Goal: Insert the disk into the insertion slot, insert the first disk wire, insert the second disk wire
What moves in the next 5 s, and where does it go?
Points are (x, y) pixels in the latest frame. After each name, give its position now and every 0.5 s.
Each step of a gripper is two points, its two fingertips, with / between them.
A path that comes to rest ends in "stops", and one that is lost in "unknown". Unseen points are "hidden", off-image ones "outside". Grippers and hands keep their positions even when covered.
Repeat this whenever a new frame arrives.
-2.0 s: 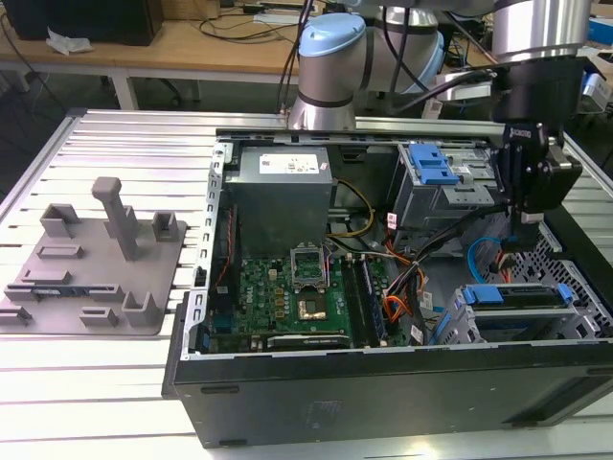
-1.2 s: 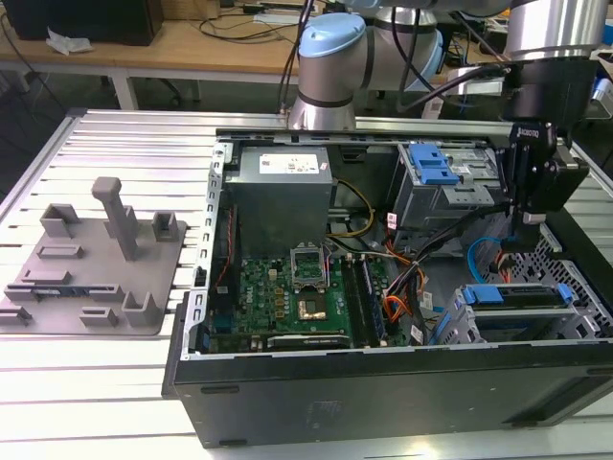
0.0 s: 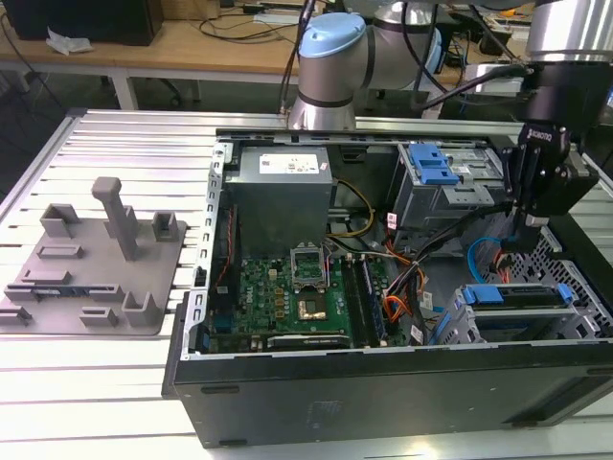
multicolored disk power wire: (506, 258) (506, 258) (507, 256) (508, 257) (510, 259) (512, 261) (514, 262) (516, 264) (518, 265) stops
gripper: (519, 240)/(522, 242) (517, 238)/(520, 241) (521, 234)/(524, 237) (524, 242)/(528, 245) (528, 248)/(531, 252) (531, 254)/(534, 258) (533, 255)/(536, 259) (535, 258)/(538, 262) (538, 261)/(541, 265) (538, 266)/(541, 270) (537, 266)/(541, 271)

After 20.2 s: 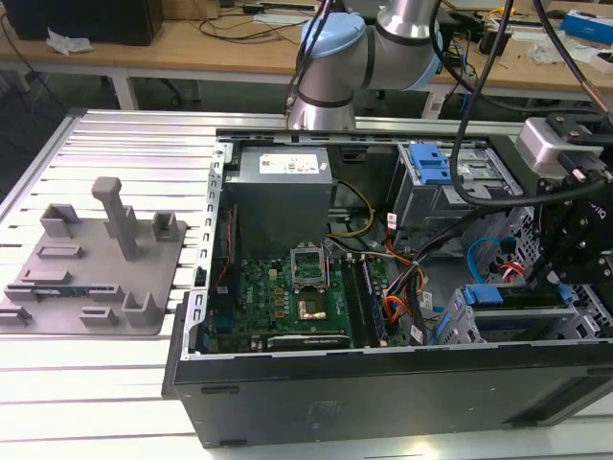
gripper: (534, 280)/(538, 286) (541, 255)/(556, 281) (544, 247)/(560, 272) (544, 246)/(560, 271) (544, 245)/(559, 271) (543, 244)/(559, 270) (542, 243)/(558, 268) (537, 236)/(551, 260) (529, 238)/(545, 260) (517, 231)/(533, 252) (505, 227)/(520, 244)

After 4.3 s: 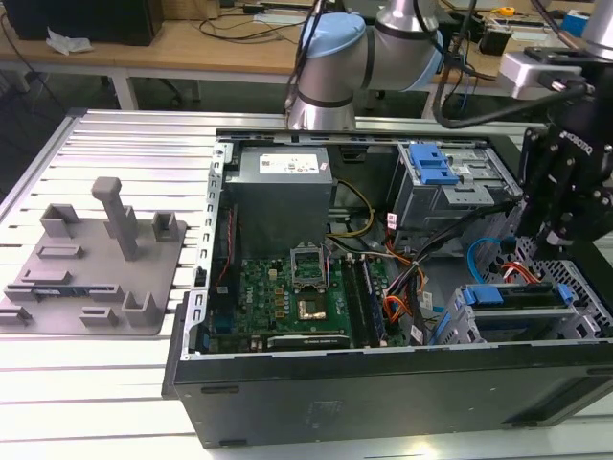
gripper: (522, 232)/(537, 253) (511, 232)/(526, 251) (504, 231)/(520, 247) (505, 234)/(515, 242) (501, 230)/(510, 237) (501, 232)/(510, 239) (500, 236)/(509, 243) stops

